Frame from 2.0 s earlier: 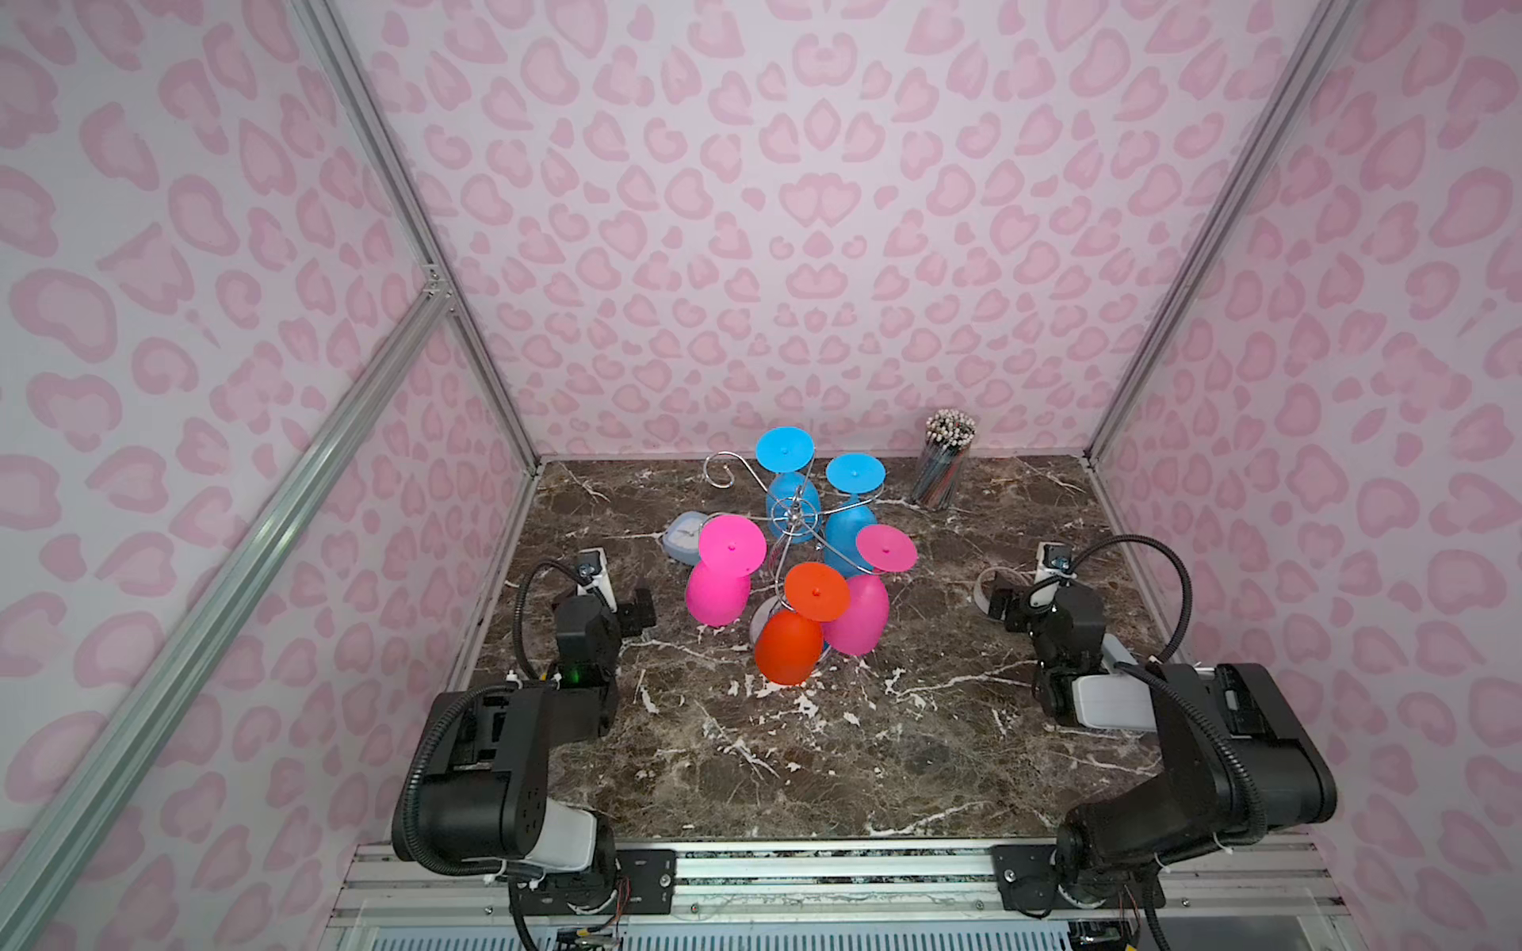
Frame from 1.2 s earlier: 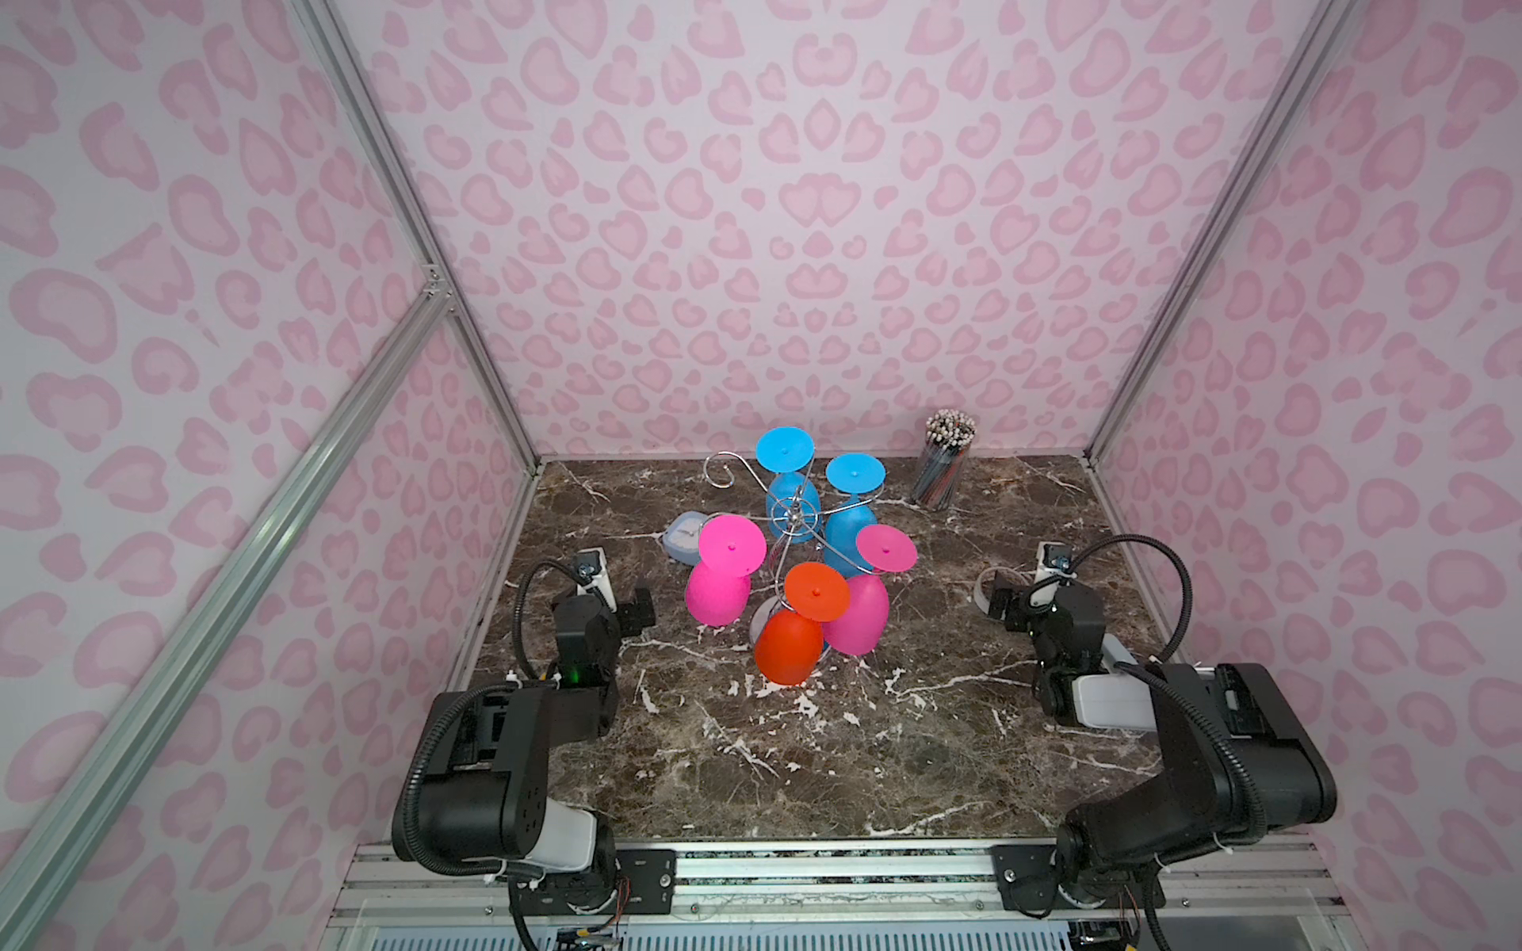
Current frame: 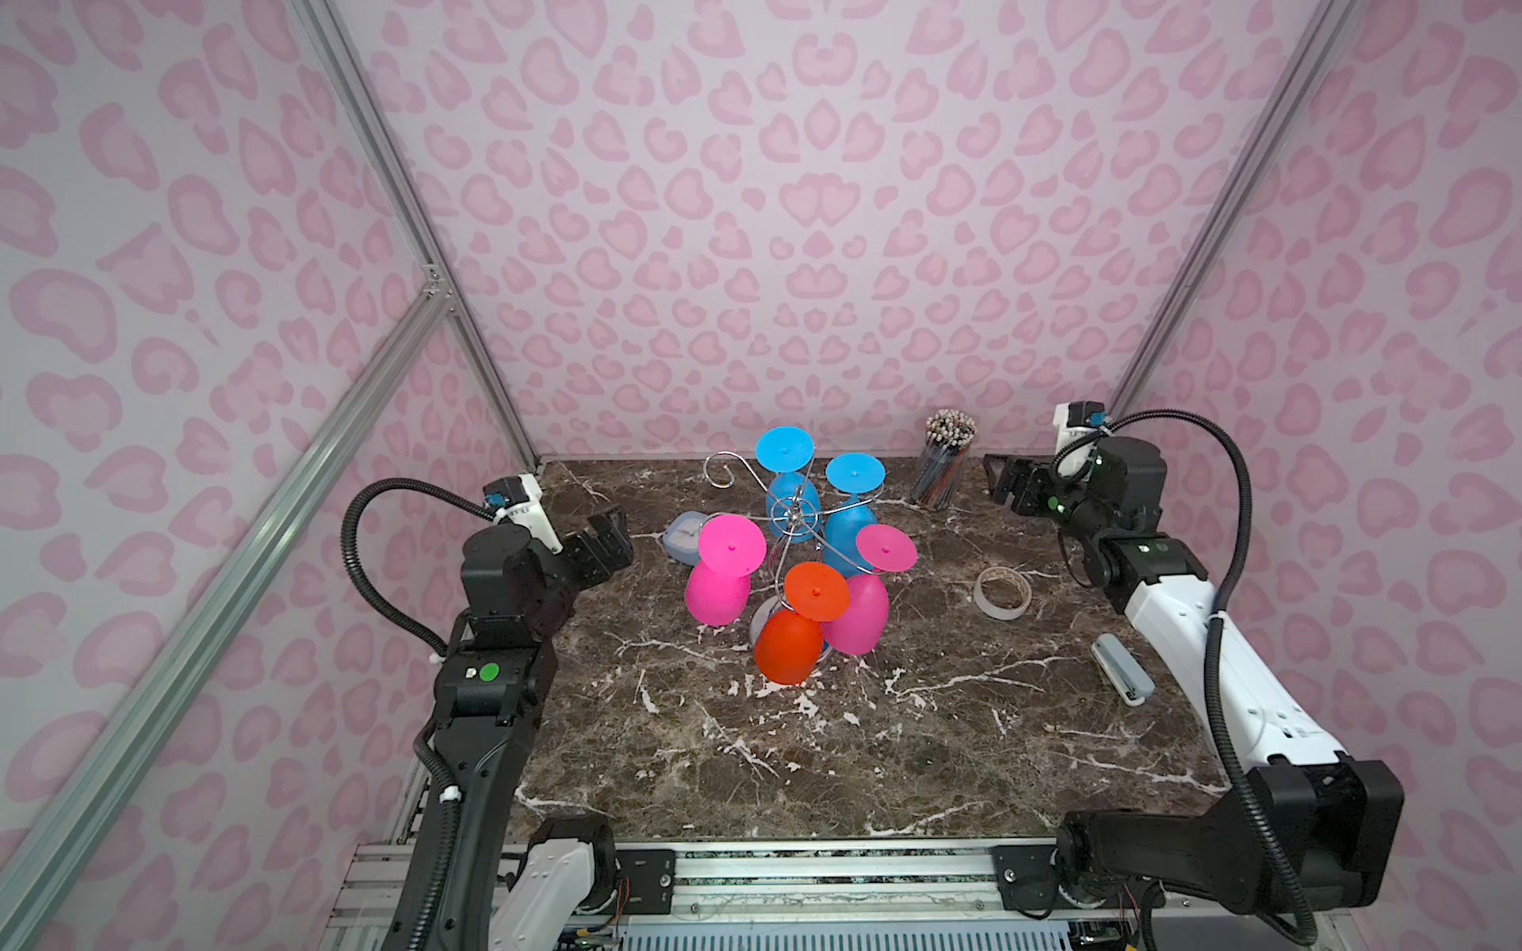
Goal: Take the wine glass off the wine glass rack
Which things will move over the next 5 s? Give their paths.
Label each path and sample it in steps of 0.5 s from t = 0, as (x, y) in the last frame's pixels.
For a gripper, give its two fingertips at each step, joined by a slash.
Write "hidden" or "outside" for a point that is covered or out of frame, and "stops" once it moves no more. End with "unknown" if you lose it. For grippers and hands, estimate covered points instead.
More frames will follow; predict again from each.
robot's left gripper: (562, 534)/(623, 510) (641, 546)/(669, 521) (688, 577)/(703, 548) (707, 569)/(719, 547) (707, 560)/(714, 547) stops
robot's right gripper: (985, 458)/(1036, 464) (945, 443)/(989, 446) (945, 444)/(987, 445) (947, 445)/(988, 448) (946, 449)/(985, 453) stops

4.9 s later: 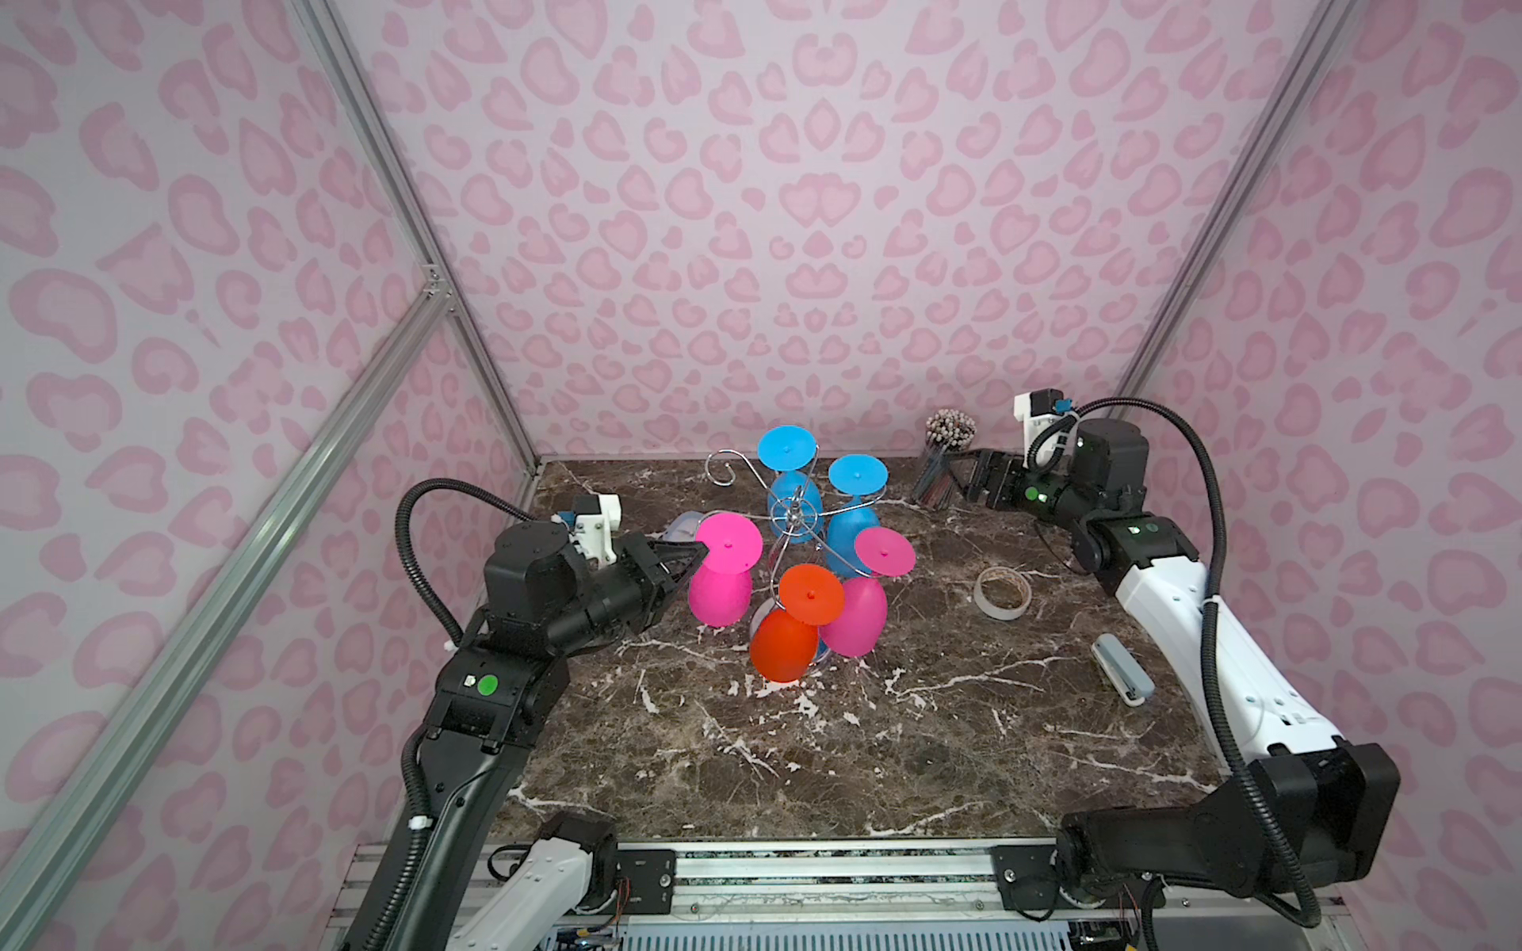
pink wine glass: (723, 571) (723, 572) (718, 564) (708, 559) (714, 547) (730, 551) (741, 563) (736, 579) (678, 579) (633, 461) (699, 340)
robot's left gripper: (703, 551)/(705, 547) (703, 550)/(704, 548) (698, 541)/(699, 539) (687, 535)/(687, 533) (694, 522)/(695, 520) (709, 522)/(709, 520) (719, 539)/(720, 537) (719, 556)/(720, 554) (668, 586)/(669, 585) (634, 477)/(637, 477) (710, 383)/(713, 385)
robot's right gripper: (944, 458)/(981, 463) (944, 458)/(981, 463) (945, 461)/(982, 466) (945, 461)/(982, 467) (946, 458)/(982, 463) (947, 456)/(984, 462) (949, 456)/(986, 461) (950, 460)/(986, 466) (945, 447)/(981, 450) (950, 387)/(986, 389) (946, 359)/(978, 361)

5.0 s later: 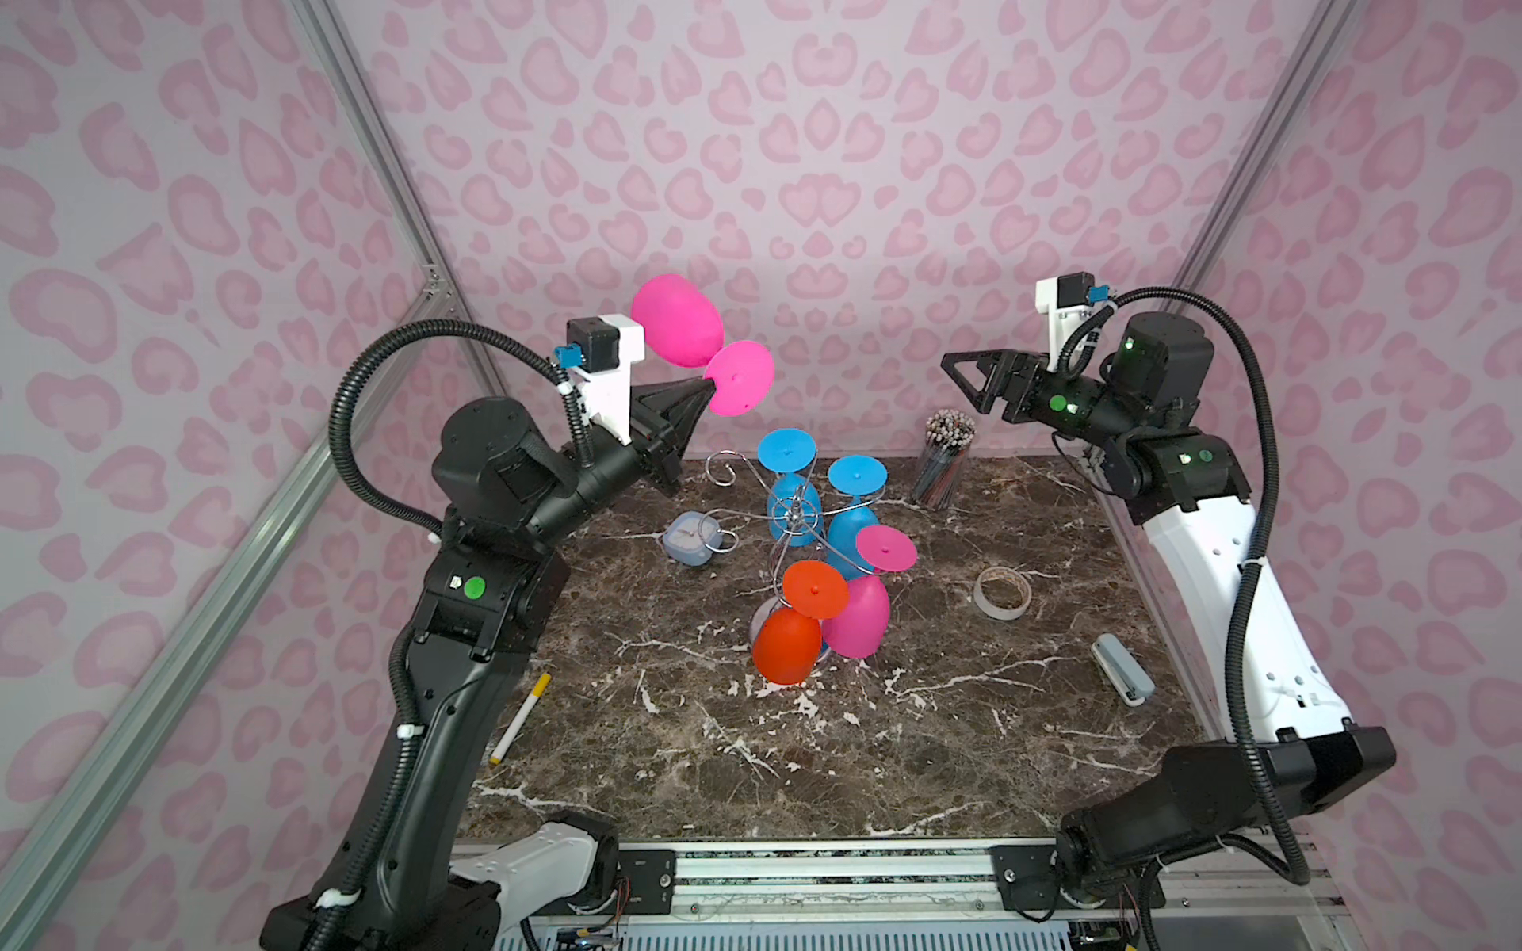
pink wine glass: (699, 340) (787, 313) (840, 311) (866, 332) (882, 345) (887, 347) (926, 320) (911, 355) (890, 393) (882, 407) (882, 407)
robot's left gripper: (710, 383)/(713, 385) (809, 392)/(812, 396) (853, 415)/(854, 419) (863, 436)/(864, 440) (872, 443)/(873, 447) (875, 447)/(876, 450) (839, 375)/(874, 436) (756, 343)/(809, 368) (793, 395)/(825, 398) (815, 407)/(839, 407) (834, 410)/(842, 410)
robot's right gripper: (946, 359)/(978, 361) (940, 335)/(957, 341) (903, 365)/(911, 363) (884, 393)/(890, 389) (873, 410)/(879, 408) (868, 415)/(869, 415) (904, 381)/(907, 380) (948, 392)/(952, 389) (934, 406)/(937, 402) stops

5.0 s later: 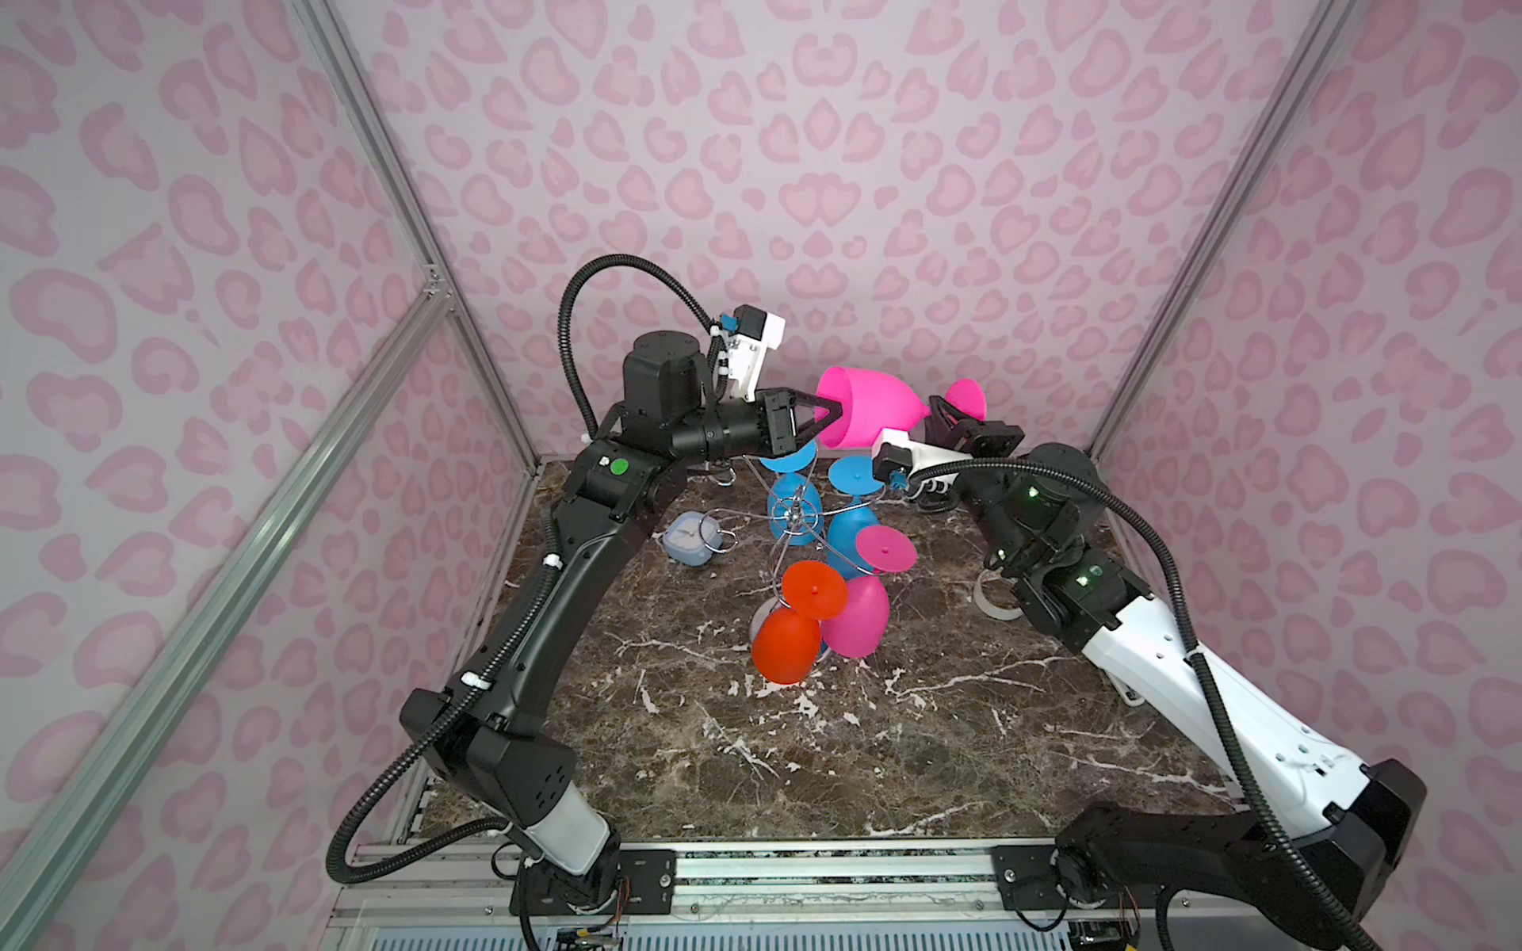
pink wine glass: (882, 407) (887, 411) (873, 376) (749, 335) (611, 430) (645, 521) (678, 564) (691, 580) stops
robot's left gripper: (834, 410)/(842, 410) (837, 410)/(839, 410) (813, 378)/(815, 378) (693, 349)/(696, 349) (574, 446)/(578, 446) (611, 532)/(614, 531) (644, 559)/(646, 559) (655, 565)/(658, 565) (658, 565)/(661, 565) stops
robot's right gripper: (928, 405)/(931, 402) (917, 431)/(948, 388) (944, 427)/(1014, 375) (958, 435)/(1038, 384) (955, 445)/(1033, 396) (960, 447)/(1039, 400) (967, 451)/(1047, 406) (970, 457)/(1049, 413) stops

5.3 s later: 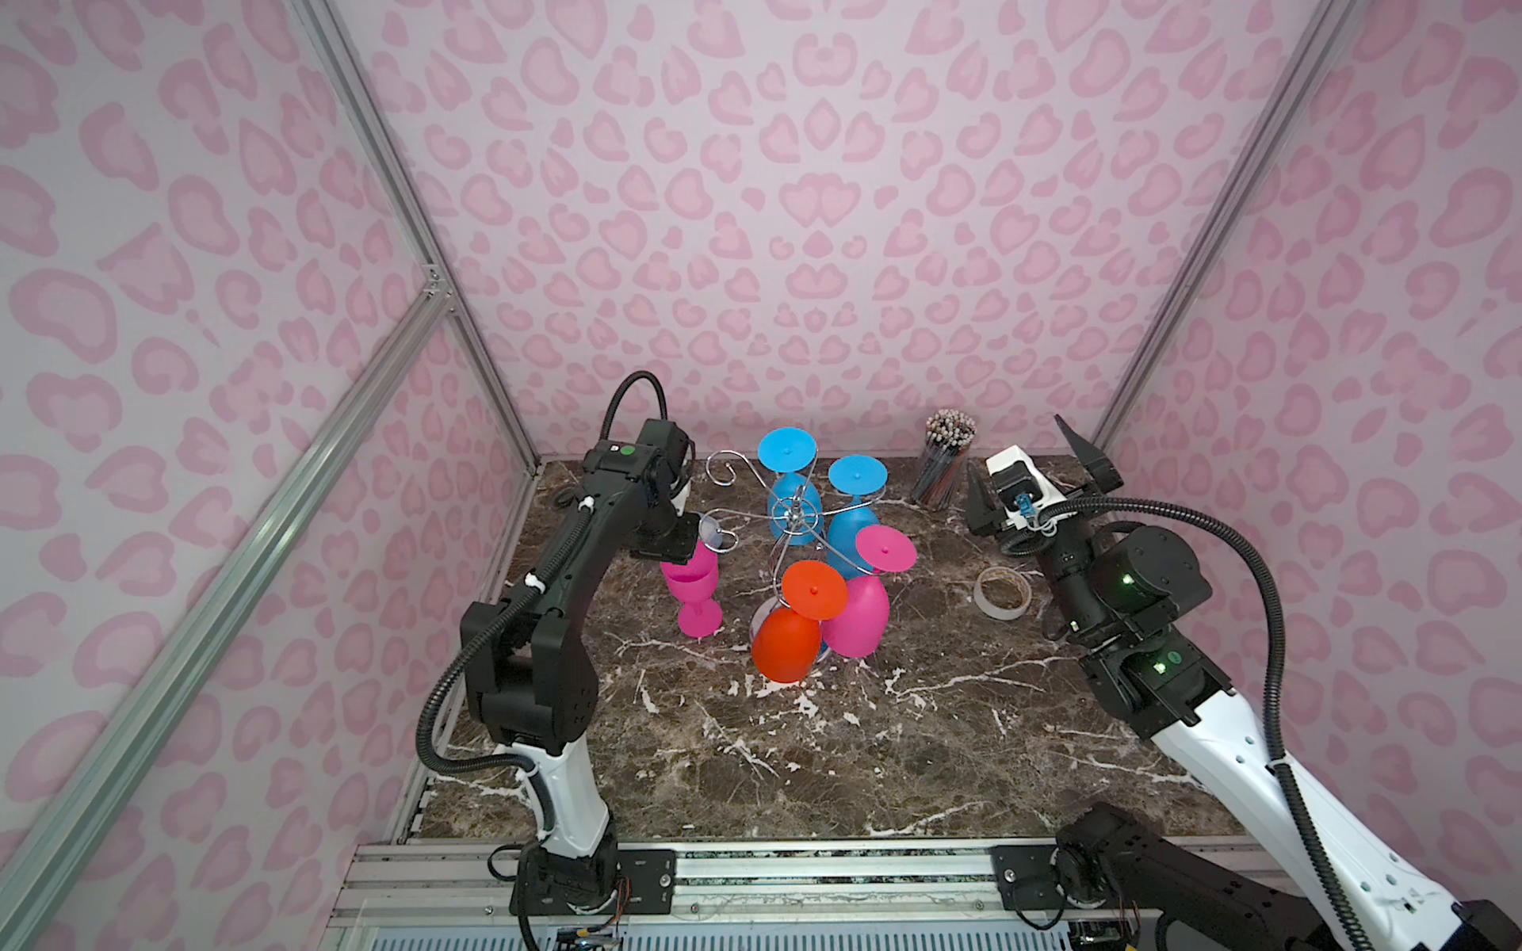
robot's left gripper: (660, 556)/(684, 560) (625, 512)/(661, 507) (607, 554)/(642, 541) (615, 573)/(648, 561) (620, 577)/(651, 563) stops
robot's right gripper: (973, 463)/(1054, 420) (1000, 403)/(1090, 378) (989, 399)/(1046, 401) (942, 480)/(965, 491) (921, 520)/(930, 531) (922, 506)/(928, 515) (881, 581)/(887, 590) (851, 589)/(855, 599) (840, 588)/(843, 596) stops

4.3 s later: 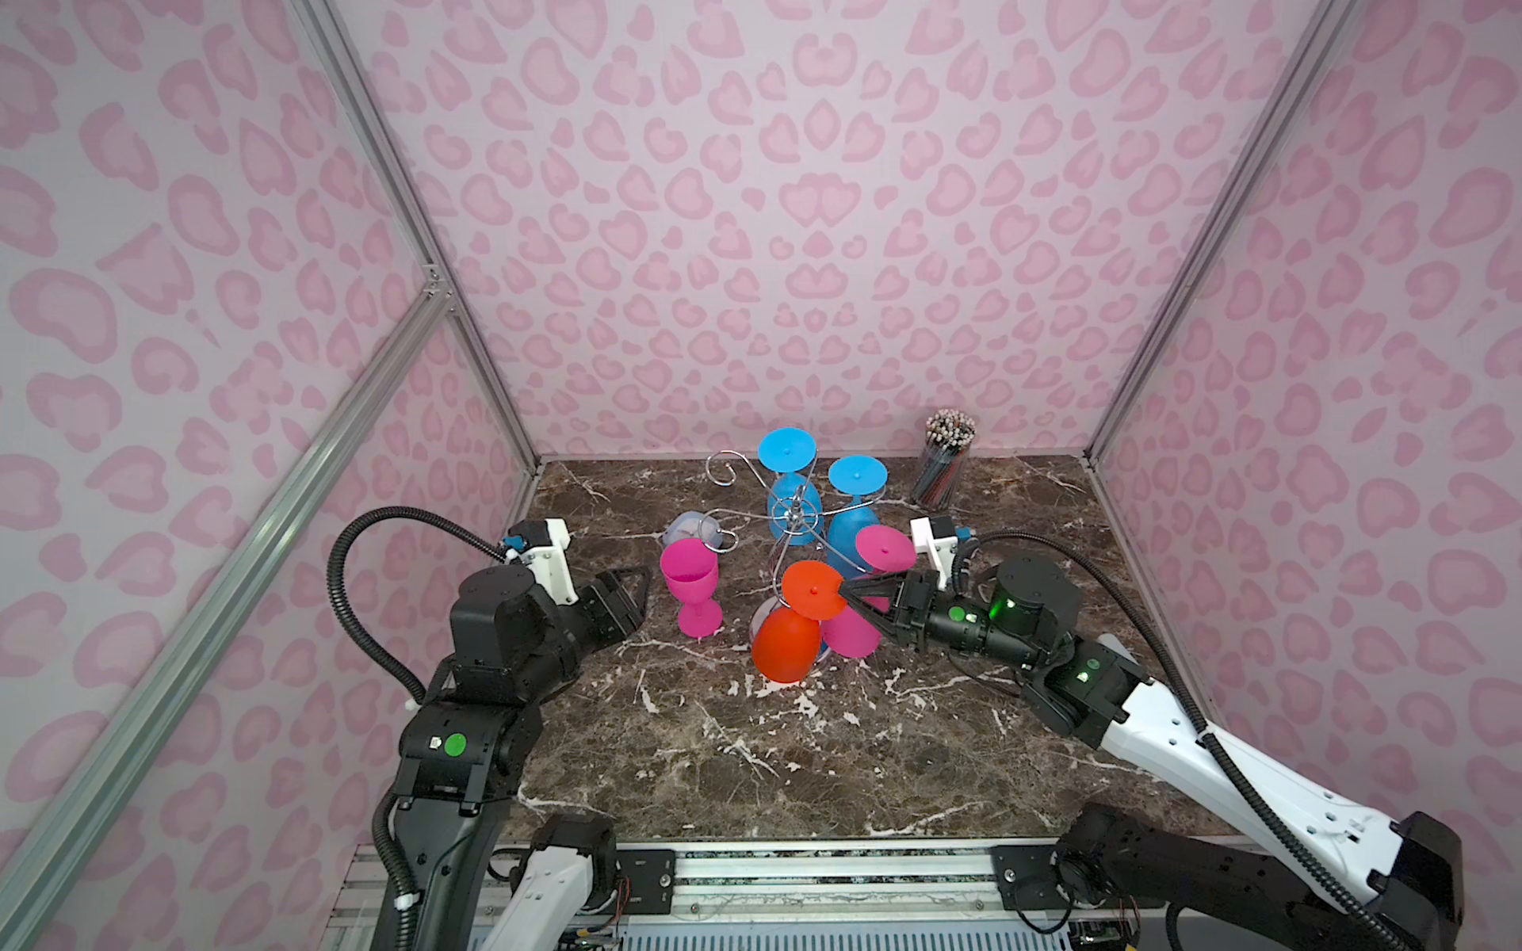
orange wine glass: (797, 623) (801, 619) (806, 616) (801, 611) (797, 606) (792, 602) (789, 583) (815, 569) (841, 574) (845, 594) (858, 611)
robot's right gripper: (840, 589)/(842, 594) (837, 591)/(838, 595) (835, 592)/(836, 592) (836, 578)/(836, 579) (837, 573)/(837, 573) (826, 575)/(826, 576) (821, 557)/(821, 557) (849, 549)/(849, 549) (879, 557)/(879, 557) (879, 580)/(879, 580) (891, 601)/(891, 601)

